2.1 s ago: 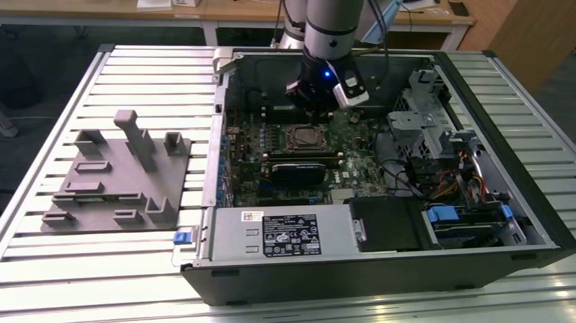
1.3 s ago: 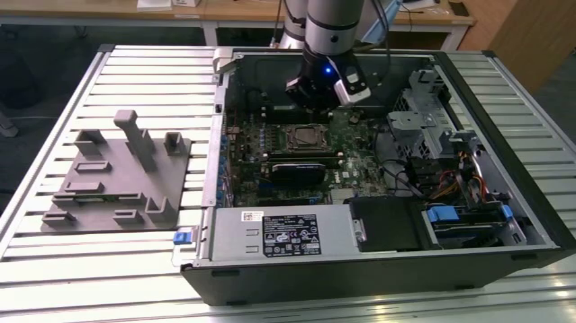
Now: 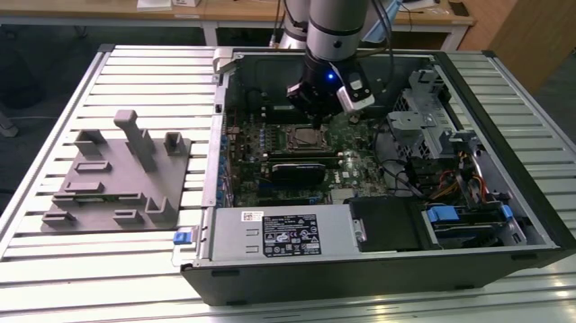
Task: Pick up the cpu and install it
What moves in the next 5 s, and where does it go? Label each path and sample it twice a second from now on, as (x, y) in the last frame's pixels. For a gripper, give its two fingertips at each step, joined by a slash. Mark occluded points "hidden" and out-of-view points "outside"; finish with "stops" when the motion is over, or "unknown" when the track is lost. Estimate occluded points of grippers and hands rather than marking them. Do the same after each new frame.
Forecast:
metal CPU socket lever: (323, 139) (323, 139) (323, 139) (323, 139) (323, 139) (320, 139) (316, 139) (315, 140) (313, 142) stops
gripper: (316, 129)/(315, 129) (316, 132)/(315, 132) (316, 136)/(316, 136) (316, 138)/(316, 138) (317, 140)/(316, 140) (316, 141)/(315, 141) (309, 142)/(308, 142) (306, 144)/(306, 144) (301, 145)/(301, 145) (298, 146)/(298, 146) (296, 148)/(296, 148)

